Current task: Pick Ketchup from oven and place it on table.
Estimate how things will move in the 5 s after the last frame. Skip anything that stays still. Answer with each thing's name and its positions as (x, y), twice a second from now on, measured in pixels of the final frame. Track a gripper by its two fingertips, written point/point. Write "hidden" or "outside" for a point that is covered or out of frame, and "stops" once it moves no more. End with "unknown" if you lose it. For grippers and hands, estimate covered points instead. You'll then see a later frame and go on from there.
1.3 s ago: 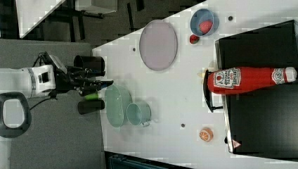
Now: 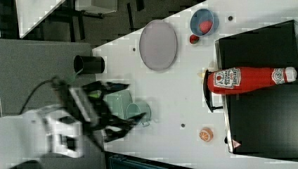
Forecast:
red plush ketchup bottle: (247, 79) (247, 79) (247, 79) (250, 80) (252, 81) (243, 80) (216, 78) (167, 79) (118, 81) (154, 89) (174, 94)
black robot gripper: (146, 113)/(129, 85) (203, 115)/(190, 82) (230, 99)/(221, 68) (230, 97)/(222, 70) (230, 96)/(224, 71) (223, 95)/(218, 72) (203, 94)/(197, 73) (164, 94)/(155, 80) (125, 94)/(113, 87) (160, 101)/(148, 94) (166, 101)/(155, 92)

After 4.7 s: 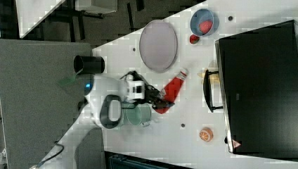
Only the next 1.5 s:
red plush ketchup bottle: (170, 93) (176, 95) (182, 97) (187, 99)
black robot gripper: (175, 104)/(164, 97) (159, 98)/(148, 88) (144, 92)/(132, 79) (131, 86)/(118, 71)

